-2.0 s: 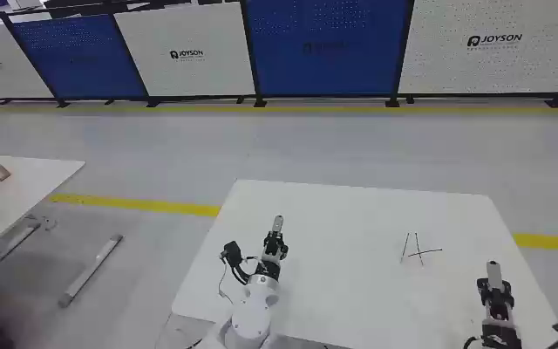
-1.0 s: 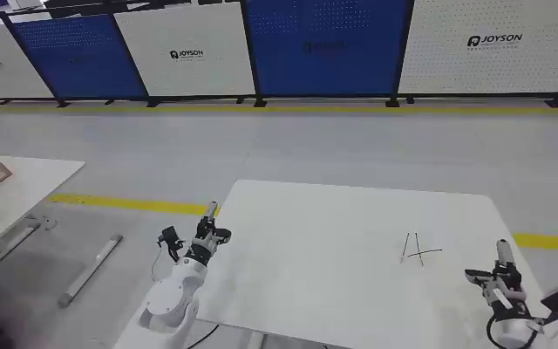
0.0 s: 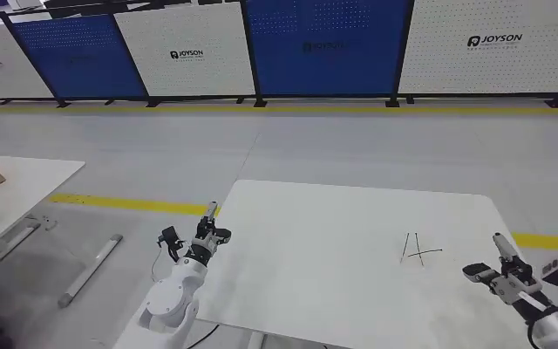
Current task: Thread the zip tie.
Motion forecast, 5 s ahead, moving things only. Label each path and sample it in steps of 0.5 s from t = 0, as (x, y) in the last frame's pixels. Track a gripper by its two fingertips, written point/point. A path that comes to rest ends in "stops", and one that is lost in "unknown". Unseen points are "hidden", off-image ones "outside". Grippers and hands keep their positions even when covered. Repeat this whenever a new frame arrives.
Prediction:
robot's right gripper: (497, 234)/(467, 265) (485, 230)/(467, 271) (483, 227)/(467, 268) (467, 216)/(465, 259) (456, 223)/(460, 266) (440, 225)/(448, 261) (435, 231)/(453, 267) (436, 229)/(454, 264) (435, 242)/(460, 256) (435, 244)/(458, 259) (429, 239)/(447, 258)

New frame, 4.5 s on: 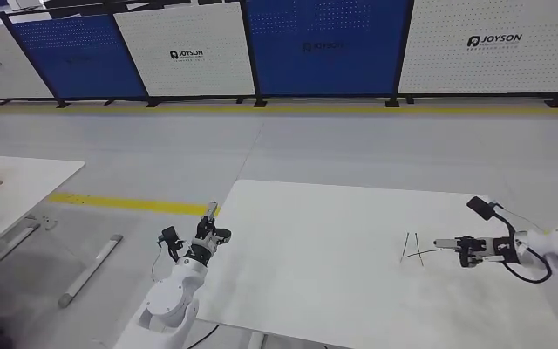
robot's right gripper: (435, 244)/(458, 259) (429, 239)/(447, 258) (423, 235)/(441, 256) (424, 227)/(446, 252) (424, 229)/(446, 254) (420, 230)/(445, 256) (422, 234)/(443, 255) (426, 239)/(440, 254) (429, 239)/(441, 252) (433, 244)/(437, 250) (435, 247)/(435, 247)

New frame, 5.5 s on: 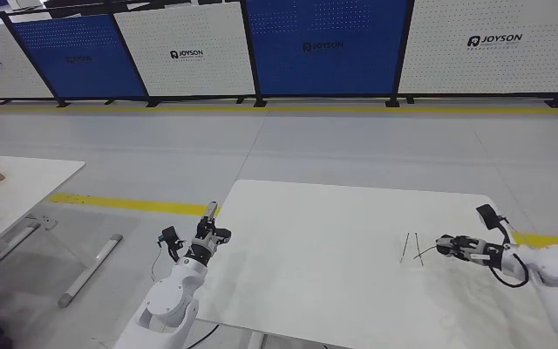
black zip tie: (429, 250) (432, 244) (428, 244) (419, 247) (411, 252) (402, 257) (389, 250) (384, 250) stops
robot's left gripper: (224, 230)/(213, 200) (224, 230)/(213, 200) (224, 230)/(213, 200) (224, 230)/(213, 200) (224, 229)/(213, 200) (224, 229)/(213, 200) (224, 230)/(213, 200) (224, 229)/(213, 200) (224, 230)/(213, 200) (230, 233)/(219, 203) (263, 255)/(267, 234)
robot's right gripper: (435, 242)/(435, 242) (443, 236)/(443, 237) (441, 230)/(441, 230) (435, 237)/(435, 238) (416, 247)/(416, 248) (414, 249)/(414, 249) (407, 240)/(407, 240) (399, 246)/(399, 246) (399, 251)/(399, 251) stops

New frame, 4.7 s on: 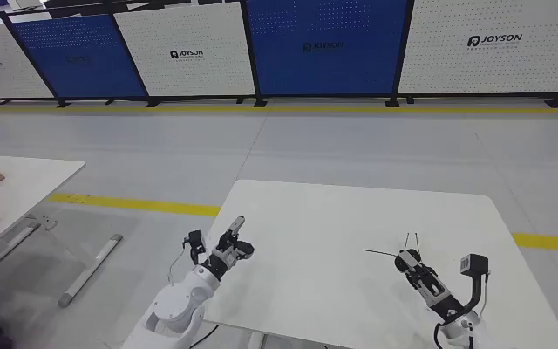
black zip tie: (384, 253) (384, 253) (384, 253) (382, 255) (374, 263) stops
robot's left gripper: (248, 244)/(242, 215) (263, 255)/(266, 233) (263, 255)/(266, 233) (263, 255)/(266, 233) (263, 255)/(266, 233) (280, 265)/(286, 249) (280, 265)/(286, 249) (291, 265)/(292, 247) (307, 264)/(306, 242) (331, 283)/(342, 268) (343, 279)/(353, 265)
robot's right gripper: (399, 251)/(399, 251) (399, 251)/(399, 251) (399, 251)/(399, 251) (399, 251)/(399, 251) (390, 259)/(390, 259) stops

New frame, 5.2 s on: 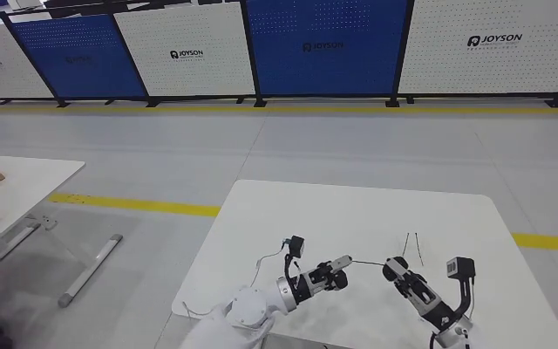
black zip tie: (370, 263) (364, 268) (361, 265) (359, 262) (359, 262) (359, 262) (359, 262) (359, 262) (359, 261) (360, 261) (352, 258)
robot's left gripper: (344, 273)/(351, 256) (344, 266)/(355, 250) (349, 266)/(361, 250) (350, 265)/(358, 246) (355, 267)/(362, 248) (356, 264)/(360, 246) (366, 257)/(368, 254) (365, 260)/(368, 256) (365, 259)/(366, 259) (367, 260)/(367, 260) (359, 253)/(359, 253)

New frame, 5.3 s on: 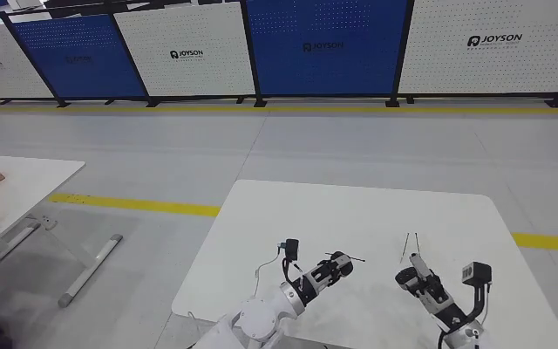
black zip tie: (345, 257) (345, 257) (345, 257) (345, 249) (338, 237) (334, 220) (339, 231) (342, 247) (337, 213) (327, 209) (337, 229)
robot's left gripper: (350, 255)/(350, 254) (350, 254)/(350, 254) (350, 254)/(350, 254) (349, 246)/(349, 246) (342, 235)/(342, 235) (326, 204)/(325, 203) (343, 229)/(343, 229) (346, 245)/(346, 244) (340, 210)/(340, 210) (330, 206)/(330, 205) (341, 227)/(341, 227)
robot's right gripper: (413, 255)/(400, 271) (412, 255)/(400, 271) (456, 260)/(432, 273) (464, 260)/(436, 273) stops

